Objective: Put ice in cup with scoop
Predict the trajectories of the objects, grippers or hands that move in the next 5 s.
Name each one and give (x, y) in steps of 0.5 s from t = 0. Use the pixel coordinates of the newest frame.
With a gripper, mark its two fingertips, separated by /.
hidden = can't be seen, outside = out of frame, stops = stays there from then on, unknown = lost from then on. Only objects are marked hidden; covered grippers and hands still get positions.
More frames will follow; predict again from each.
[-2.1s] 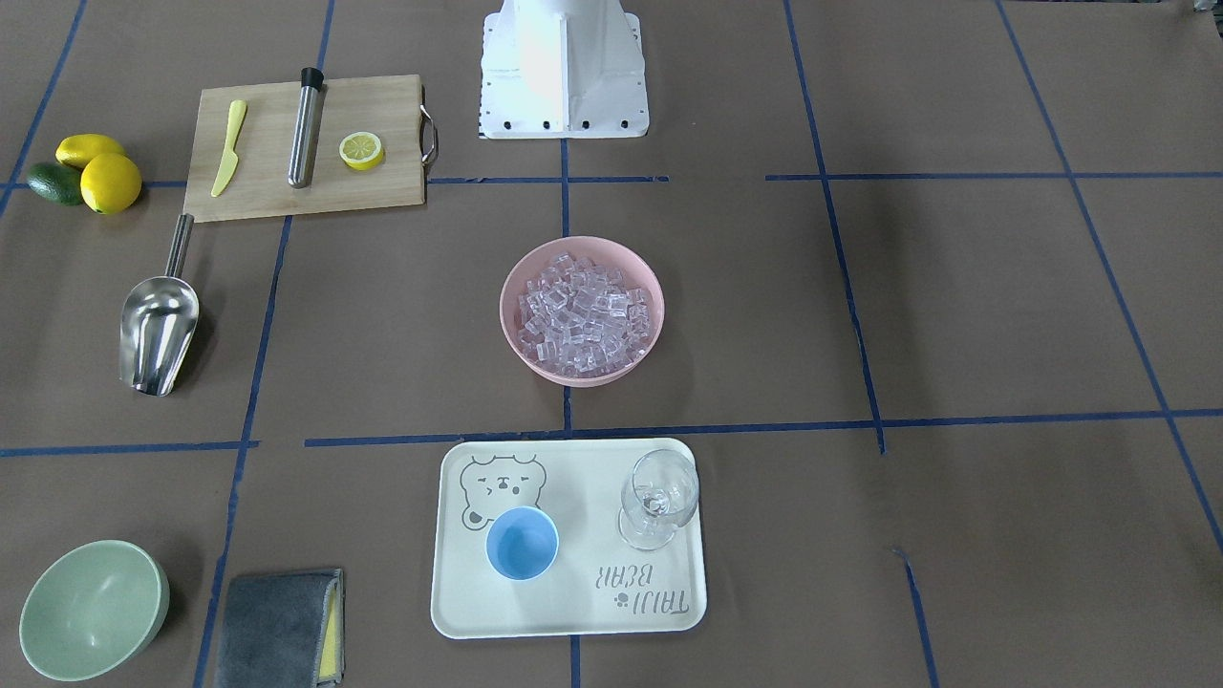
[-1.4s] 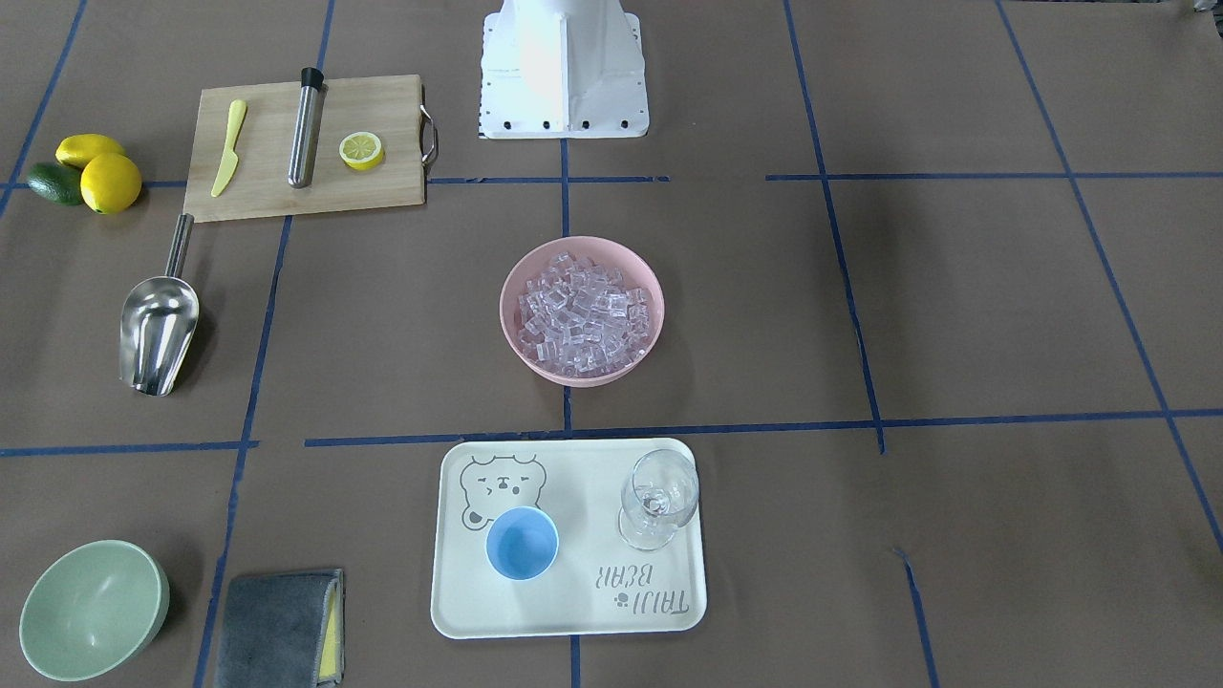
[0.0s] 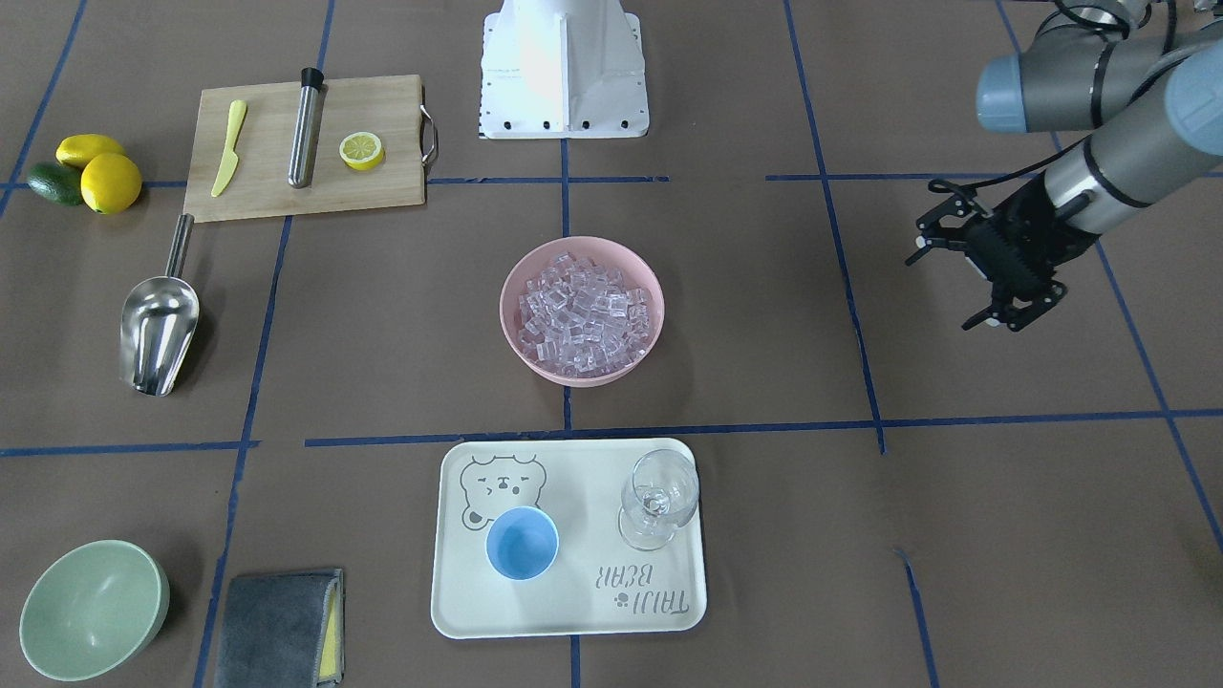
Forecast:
metal ice scoop: (161, 319) (161, 319) (161, 319) (161, 319) (161, 319) (161, 319) (161, 318) (162, 316) (150, 321) (134, 328) (130, 334)
robot's left gripper: (959, 323)/(908, 265) (816, 340)/(792, 277) (756, 345)/(739, 284) (744, 345)/(727, 284) stops
robot's right gripper: outside outside (15, 276)/outside (129, 255)/(60, 256) (193, 248)/(127, 245) (210, 250)/(147, 247) (206, 256)/(164, 254) (198, 254)/(183, 253) (187, 252)/(172, 253) (182, 261)/(165, 265) (179, 269)/(162, 272)

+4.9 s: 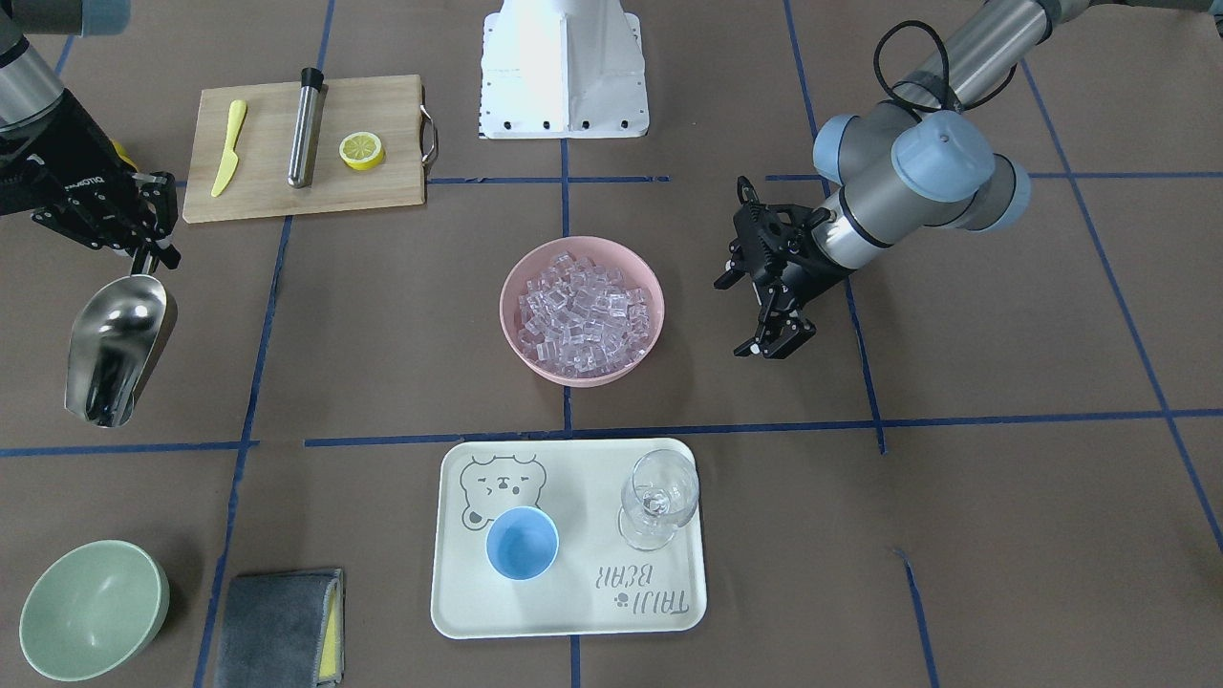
metal ice scoop: (122, 333) (149, 338) (183, 342) (234, 342) (281, 331) (328, 320) (375, 309) (429, 305) (448, 295) (457, 285) (462, 279)
robot's left gripper: (740, 352)/(722, 291) (740, 352)/(722, 292) (741, 352)/(723, 292) (740, 352)/(722, 292) (739, 352)/(721, 291) (737, 352)/(719, 291) (726, 347)/(710, 286) (708, 344)/(694, 285) (696, 359)/(680, 301) (687, 357)/(672, 299) (677, 348)/(663, 290)
robot's right gripper: (177, 266)/(160, 270) (184, 275)/(165, 279) (176, 281)/(156, 288) (199, 285)/(181, 295) (232, 285)/(216, 296) (257, 275)/(245, 288) (290, 271)/(279, 285) (335, 263)/(325, 278) (355, 253)/(345, 267) (370, 239)/(363, 252) (382, 240)/(376, 254)

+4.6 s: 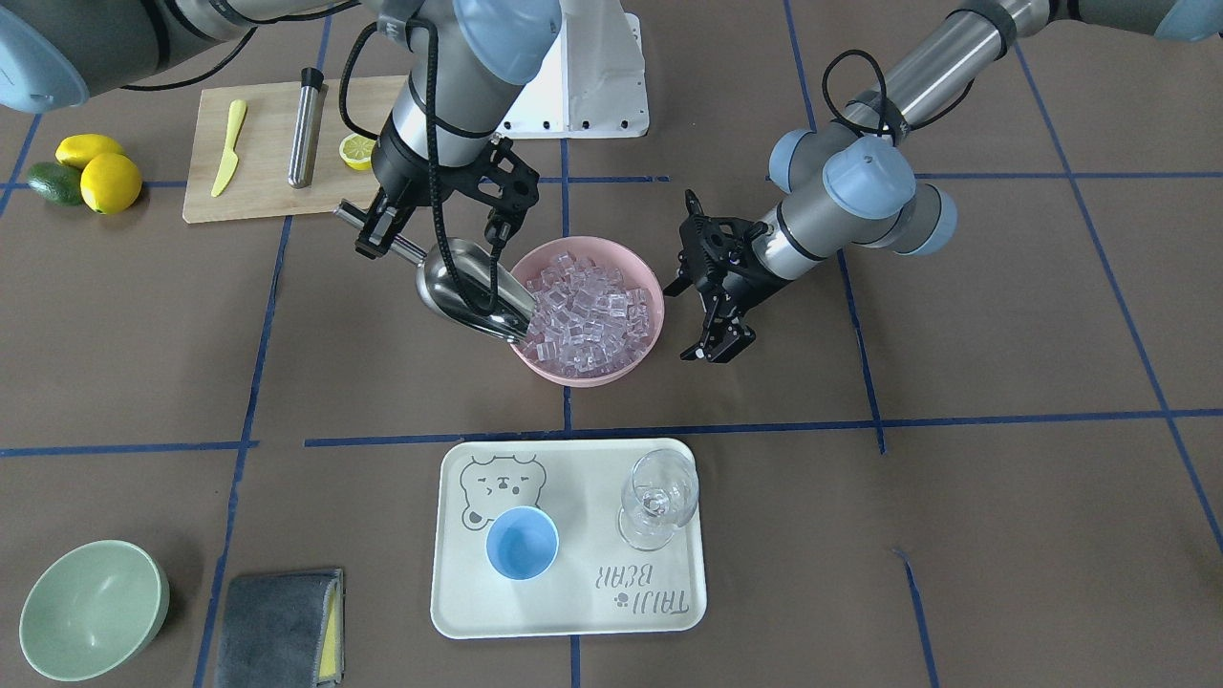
metal ice scoop: (459, 283) (462, 278) (465, 273) (468, 270) (467, 273) (466, 275) (480, 278) (491, 281) (501, 283) (511, 286) (518, 291)
robot's left gripper: (686, 356)/(671, 298) (676, 347)/(663, 289) (676, 347)/(663, 289) (676, 347)/(663, 289) (677, 348)/(664, 290) (678, 350)/(665, 292) (678, 351)/(665, 293) (671, 346)/(659, 288) (657, 336)/(645, 278) stops
robot's right gripper: (373, 239)/(366, 252) (382, 241)/(375, 254) (380, 236)/(377, 250) (390, 246)/(390, 261) (387, 252)/(388, 267) (390, 251)/(392, 267) (409, 252)/(412, 267) (426, 259)/(429, 274) (436, 268)/(440, 282) (441, 276)/(445, 290) (442, 286)/(446, 299)

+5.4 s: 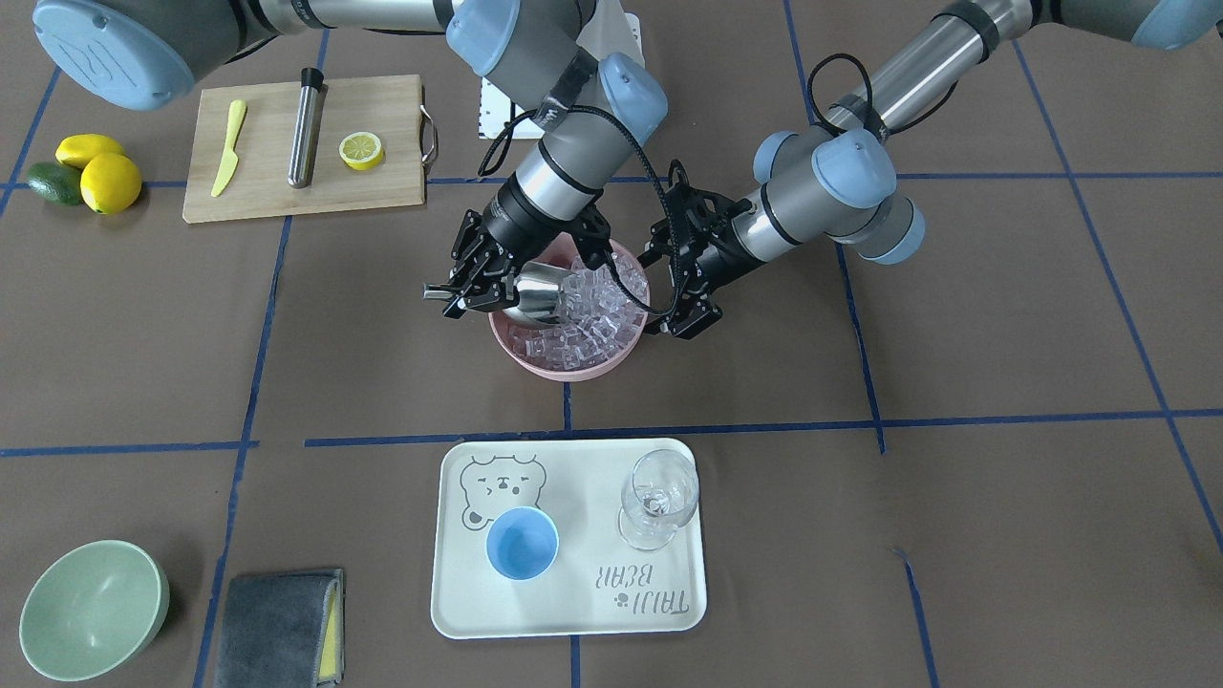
metal ice scoop: (524, 294) (518, 301) (512, 309) (507, 317) (503, 324) (469, 338) (429, 353) (391, 371) (377, 442) (386, 478) (392, 490)
portion of clear ice cubes: (564, 302) (556, 303) (546, 306) (534, 311) (530, 316) (496, 332) (456, 350) (418, 371) (404, 447) (411, 486) (420, 503)
robot's left gripper: (647, 330)/(637, 271) (645, 329)/(635, 271) (645, 328)/(634, 269) (644, 327)/(634, 269) (644, 327)/(633, 268) (653, 321)/(643, 262) (698, 324)/(682, 266) (778, 357)/(749, 298) (895, 376)/(844, 316) (1071, 361)/(994, 305) (1151, 343)/(1063, 293)
robot's right gripper: (445, 302)/(449, 315) (444, 323)/(447, 335) (437, 333)/(440, 345) (436, 342)/(438, 354) (431, 347)/(432, 360) (416, 345)/(417, 359) (391, 351)/(389, 366) (305, 373)/(298, 390) (294, 414)/(283, 431) (299, 434)/(287, 451) (312, 437)/(299, 454)

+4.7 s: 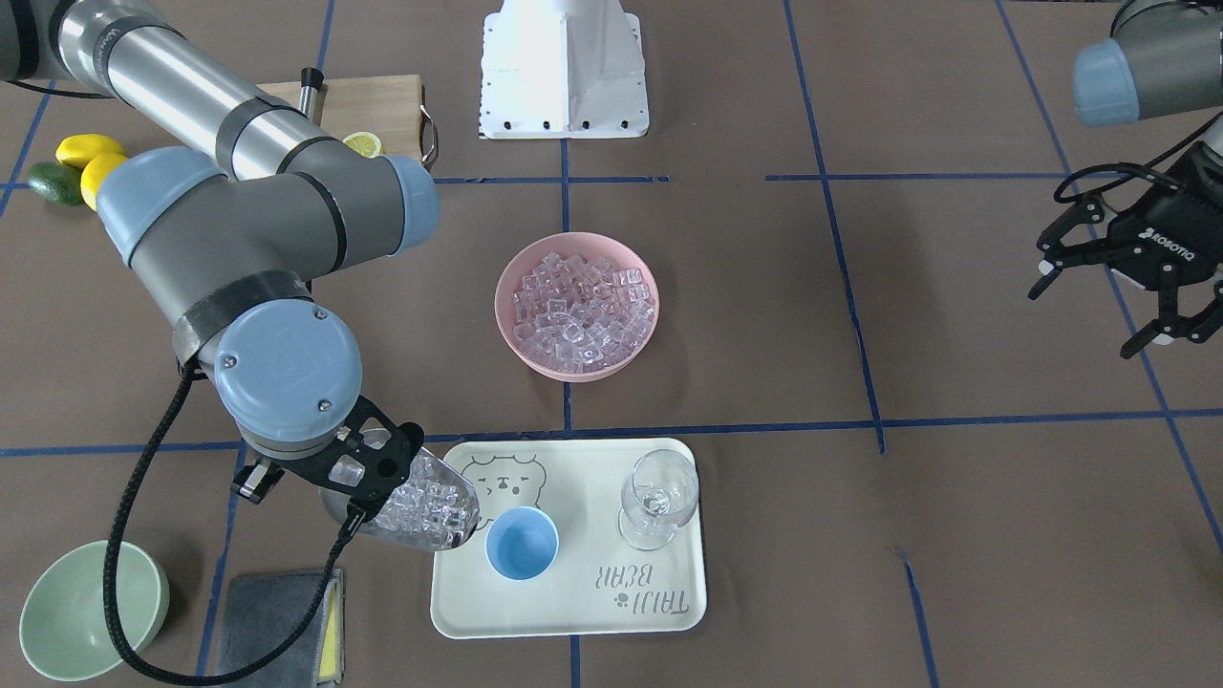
metal ice scoop: (390, 493) (394, 487) (396, 483) (391, 481) (386, 479) (382, 478) (382, 478) (378, 477) (370, 475) (363, 473) (358, 469)
portion of clear ice cubes: (415, 503) (424, 504) (428, 504) (423, 502) (418, 500) (420, 501) (437, 509) (460, 519) (486, 531) (512, 543) (524, 548)
robot's left gripper: (1121, 351)/(1036, 298) (1160, 340)/(1071, 291) stops
robot's right gripper: (302, 436)/(290, 453) (313, 430)/(300, 446) (302, 411)/(289, 427) (287, 396)/(274, 412) (287, 396)/(273, 413) (281, 399)/(267, 417) (284, 401)/(270, 418) (285, 402)/(271, 419) (281, 403)/(267, 420) (263, 398)/(249, 416) (249, 383)/(234, 401)

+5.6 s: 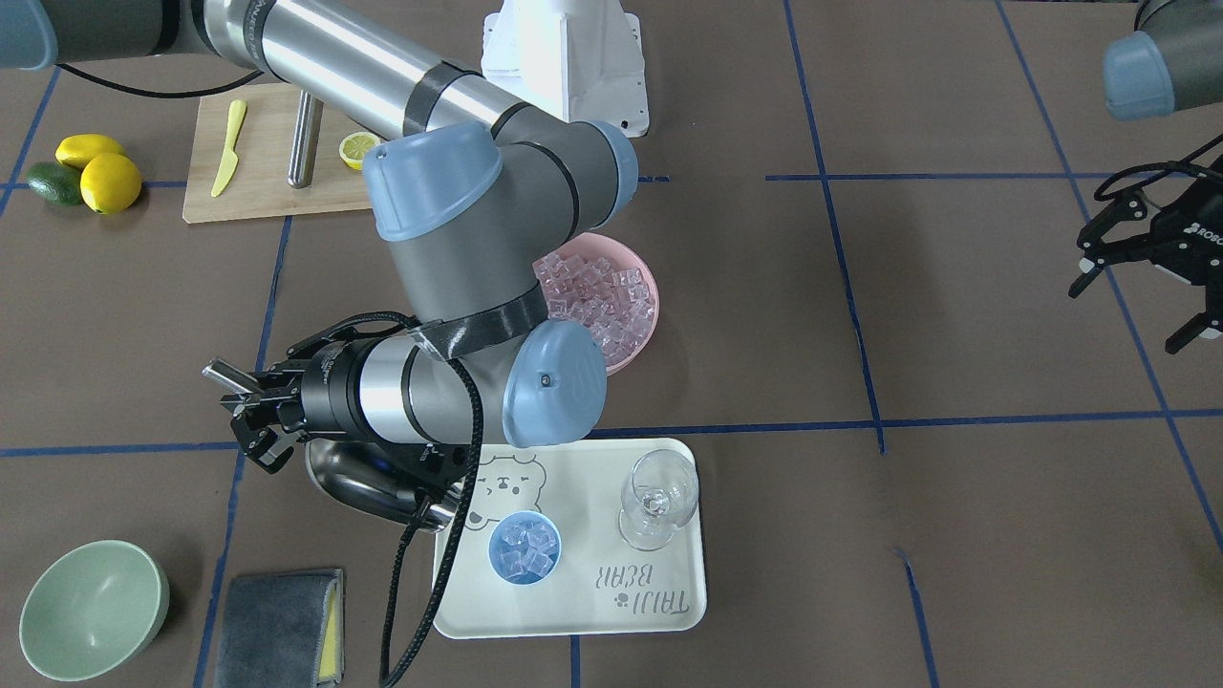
metal ice scoop: (355, 464) (264, 443) (172, 422) (112, 399) (83, 375) (54, 351) (77, 338) (108, 332) (118, 332) (128, 331) (136, 331)
robot's left gripper: (1165, 346)/(1076, 295) (1166, 347)/(1077, 297) (1170, 344)/(1082, 298) (1218, 321)/(1129, 288) outside/(1171, 269) outside/(1184, 261) stops
robot's right gripper: (248, 385)/(234, 403) (227, 400)/(212, 417) (110, 358)/(90, 373) (56, 303)/(32, 312) (77, 296)/(55, 299) (99, 283)/(80, 285) (137, 262)/(121, 263) (153, 260)/(137, 261) (164, 253)/(149, 253) (178, 249)/(142, 250) (133, 272)/(62, 280)

